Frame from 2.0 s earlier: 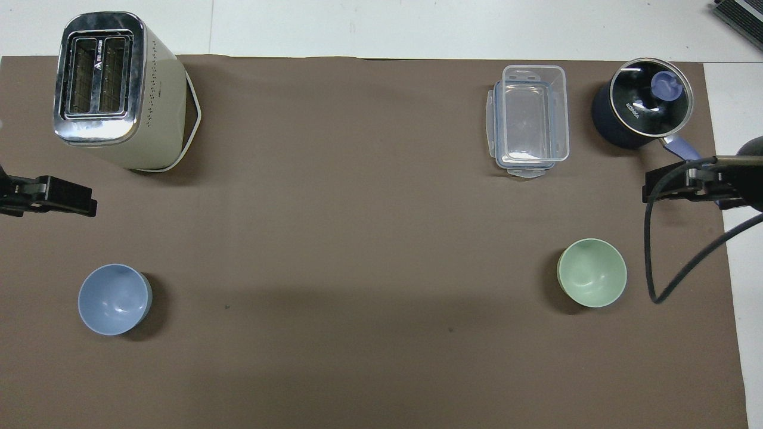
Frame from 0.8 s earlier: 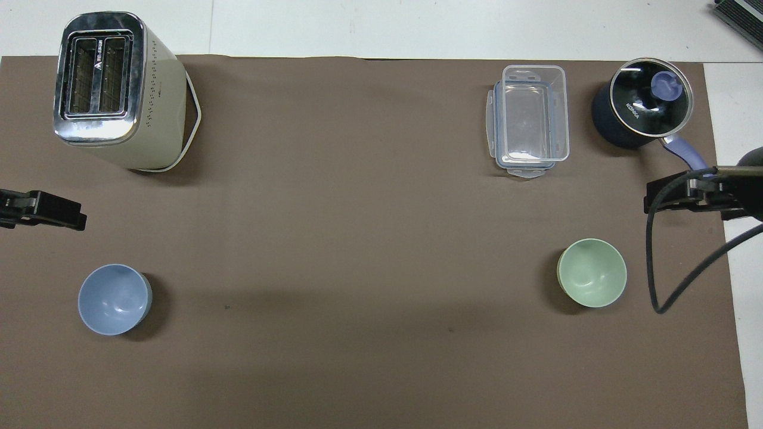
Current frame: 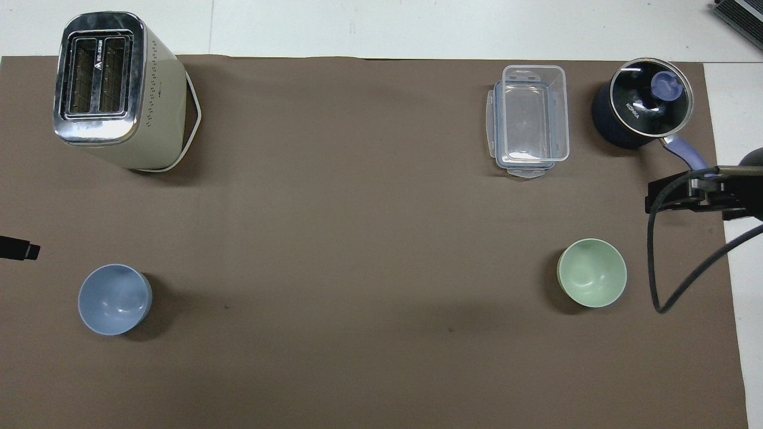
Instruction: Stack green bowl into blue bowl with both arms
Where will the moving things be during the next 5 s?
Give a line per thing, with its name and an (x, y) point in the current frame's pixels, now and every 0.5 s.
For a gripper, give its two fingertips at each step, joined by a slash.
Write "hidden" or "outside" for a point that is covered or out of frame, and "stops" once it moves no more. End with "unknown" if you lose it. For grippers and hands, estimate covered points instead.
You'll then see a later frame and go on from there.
blue bowl: (114, 299) (114, 299) (114, 299) (115, 304) (106, 310) (71, 289) (110, 267) (202, 261) (279, 270) (335, 296) (354, 303)
robot's left gripper: (22, 256)/outside (43, 278)/outside (84, 301)/(48, 293) (95, 308)/(85, 305) (70, 295)/(68, 295) (39, 287)/(37, 287) (69, 263)/(66, 263) (153, 254)/(151, 254) (253, 267)/(250, 267) (313, 298)/(311, 298) (341, 286)/(316, 287)
robot's right gripper: (726, 210)/(652, 204) (726, 210)/(652, 204) (727, 210)/(652, 204) (727, 210)/(653, 204) (729, 210)/(655, 203) (730, 210)/(655, 203) (730, 210)/(655, 203) (730, 210)/(655, 203) (739, 210)/(665, 202) (740, 210)/(666, 202) (744, 199)/(673, 194)

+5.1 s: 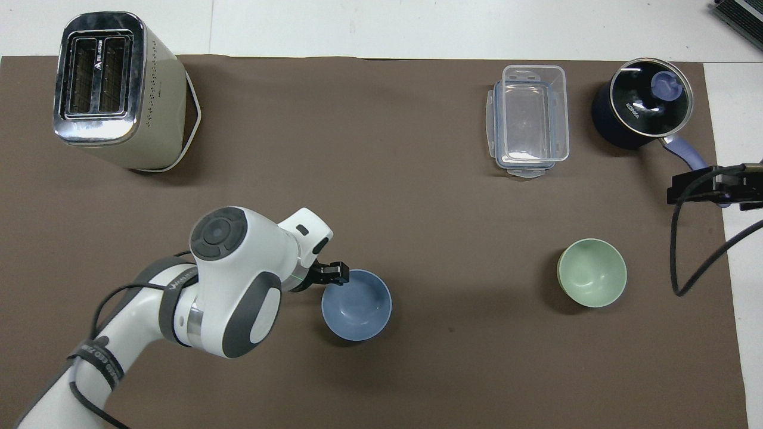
green bowl: (593, 273) (593, 273) (593, 273) (591, 274) (579, 280) (531, 292) (429, 298) (374, 305) (356, 309) (355, 306) (354, 301)
robot's left gripper: (336, 274)/(305, 277) (266, 219)/(221, 223) (171, 188)/(117, 189) (119, 205)/(58, 205) (100, 213)/(35, 213) (97, 207)/(31, 206) (97, 207)/(31, 206) (97, 207)/(31, 206) (97, 207)/(32, 206) (97, 208)/(32, 206) (90, 205)/(23, 203)
robot's right gripper: (743, 201)/(673, 196) (712, 233)/(655, 228) (668, 272)/(623, 269) (647, 275)/(615, 274) (616, 280)/(614, 280) (560, 292)/(558, 292) (458, 302)/(456, 302) (406, 313)/(403, 313) (392, 314)/(390, 314) (390, 311)/(388, 311) (390, 305)/(388, 305)

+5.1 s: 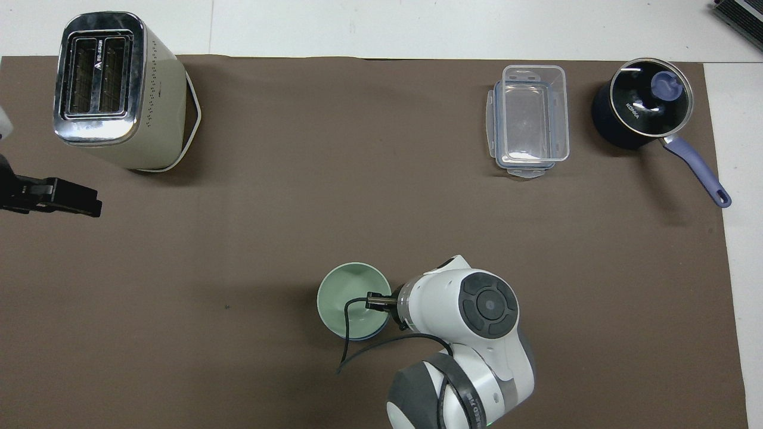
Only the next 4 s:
robot's right gripper: (390, 305)/(388, 304) (398, 306)/(381, 302) (405, 303)/(374, 295) (485, 268)/(435, 259) (652, 215)/(593, 213) (716, 187)/(644, 186) (727, 199)/(656, 196) (723, 213)/(654, 209) (722, 214)/(653, 209)

